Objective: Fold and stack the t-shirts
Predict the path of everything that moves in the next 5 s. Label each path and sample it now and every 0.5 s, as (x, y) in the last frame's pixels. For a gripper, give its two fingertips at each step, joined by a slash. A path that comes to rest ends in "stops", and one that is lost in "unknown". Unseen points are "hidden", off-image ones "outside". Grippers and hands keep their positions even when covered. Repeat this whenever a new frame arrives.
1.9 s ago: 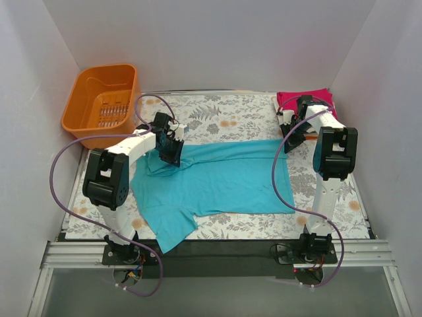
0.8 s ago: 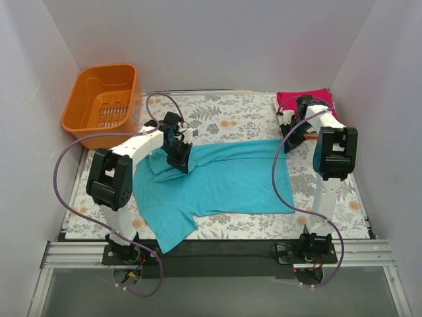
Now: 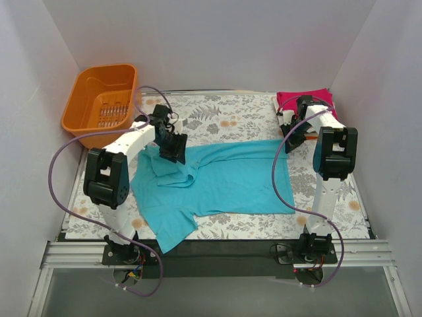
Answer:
teal t-shirt: (210, 185) (209, 183) (208, 178) (208, 178) (210, 168) (211, 166) (212, 164) (212, 164) (212, 164) (211, 170) (210, 165)
robot's left gripper: (176, 162)/(185, 163) (155, 156)/(162, 157) (153, 143)/(162, 143) (154, 143)/(163, 144) (157, 145)/(166, 145) (161, 135)/(173, 137) (153, 179)/(160, 185) (148, 178)/(154, 187) (147, 184)/(151, 192) (146, 190)/(147, 192) (142, 183)/(143, 184)
robot's right gripper: (287, 152)/(287, 152) (289, 153)/(289, 153) (286, 148)/(291, 147) (273, 145)/(274, 145) (274, 137)/(275, 136) (274, 140)/(282, 133) (282, 192)/(285, 187) (285, 196)/(288, 188) (288, 192)/(289, 190) (290, 192)/(291, 192) (295, 182)/(295, 182)

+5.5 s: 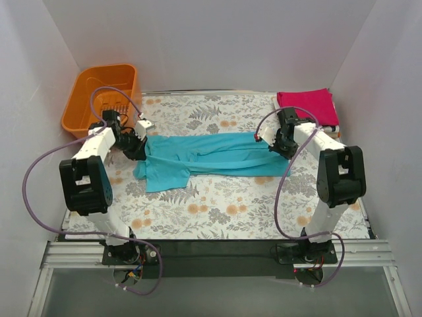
robot's left gripper: (145, 158)/(146, 159) (144, 157)/(150, 161) (164, 169)/(169, 176) (170, 185)/(173, 192) (171, 178)/(172, 180) (174, 136)/(175, 138) (173, 132)/(174, 133) (170, 144)/(172, 146) (173, 157)/(178, 162) (175, 138)/(183, 144) (176, 139)/(184, 145)
robot's right gripper: (287, 159)/(287, 158) (283, 150)/(284, 147) (283, 145)/(284, 143) (280, 158)/(282, 156) (280, 159)/(282, 157) (279, 160)/(281, 158) (279, 161)/(281, 158) (278, 159)/(281, 155) (276, 152)/(279, 149) (275, 149)/(278, 145) (276, 148)/(276, 148)

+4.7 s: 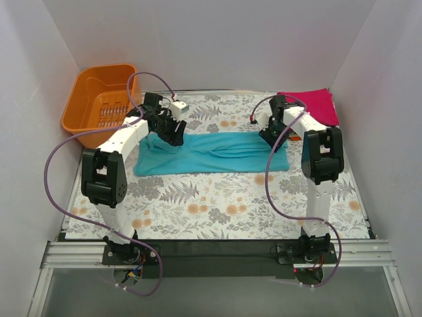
robot's left gripper: (175, 138)/(183, 144) (175, 140)/(183, 145) (171, 146)/(176, 149) (175, 151)/(180, 154) (174, 148)/(177, 149) (174, 149)/(179, 151) (175, 149)/(179, 151) (175, 146)/(180, 149) (175, 149)/(179, 151) (174, 148)/(176, 149) (163, 159)/(164, 160)

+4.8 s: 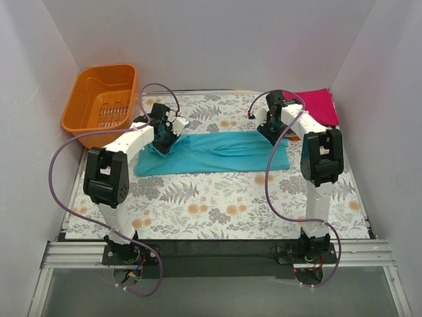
teal t-shirt: (211, 153) (211, 153) (211, 153) (215, 165) (218, 167) (217, 163) (218, 162) (218, 163) (215, 165) (213, 161) (213, 153)
robot's left gripper: (166, 152)/(168, 153) (158, 157)/(163, 161) (165, 156)/(170, 158) (164, 165)/(168, 166) (167, 156)/(170, 157) (185, 125)/(188, 126) (191, 128)/(196, 130) (198, 144)/(203, 145) (198, 134)/(203, 135) (205, 122)/(211, 123) (202, 116)/(211, 118)
robot's right gripper: (274, 146)/(278, 142) (274, 146)/(277, 143) (273, 157)/(275, 155) (272, 194)/(273, 191) (276, 175)/(277, 173) (259, 192)/(260, 190) (244, 189)/(246, 187) (241, 195)/(242, 194) (228, 209)/(230, 207) (234, 196)/(237, 193) (243, 182)/(245, 177)

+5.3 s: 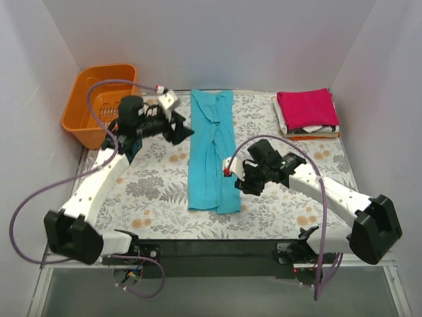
teal t-shirt: (213, 153) (213, 153) (213, 153) (213, 154) (212, 153) (212, 147) (212, 139) (212, 134) stops
robot's left gripper: (186, 120)/(195, 132) (186, 196)/(186, 210) (193, 203)/(191, 215) (195, 204)/(195, 206) (194, 210)/(194, 213) (193, 183)/(193, 186) (195, 152)/(195, 154) (196, 134)/(196, 136) (189, 126)/(194, 136) (193, 157)/(196, 168) (194, 163)/(196, 174)
robot's right gripper: (244, 192)/(245, 183) (241, 216)/(237, 207) (235, 212)/(233, 206) (232, 209)/(232, 208) (235, 213)/(235, 212) (235, 189)/(235, 188) (233, 153)/(233, 152) (230, 132)/(230, 131) (231, 134)/(232, 120) (233, 167)/(232, 157) (232, 172)/(231, 163)

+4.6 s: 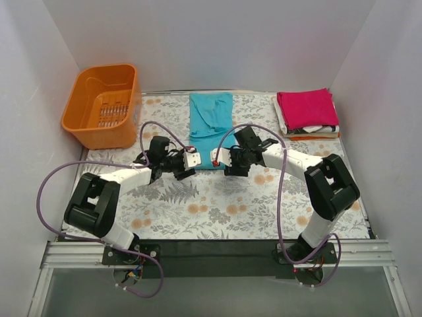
teal t-shirt: (212, 132) (212, 132) (208, 140) (208, 169) (208, 167) (208, 164) (207, 160) (206, 155) stops
robot's left gripper: (194, 160)/(196, 172) (194, 163)/(196, 172) (196, 176)/(196, 178) (188, 187)/(188, 190) (182, 161)/(183, 163) (184, 146)/(184, 148) (182, 139)/(183, 140) (179, 128)/(186, 136) (204, 144)/(209, 157) (223, 171)/(226, 182) (227, 173)/(228, 176)
robot's right gripper: (234, 173)/(233, 162) (231, 168)/(231, 164) (232, 172)/(232, 171) (234, 186)/(234, 185) (230, 158)/(230, 157) (226, 138)/(226, 137) (223, 134)/(223, 134) (226, 131)/(228, 120) (241, 126)/(250, 119) (244, 153)/(256, 154) (241, 157)/(252, 160)

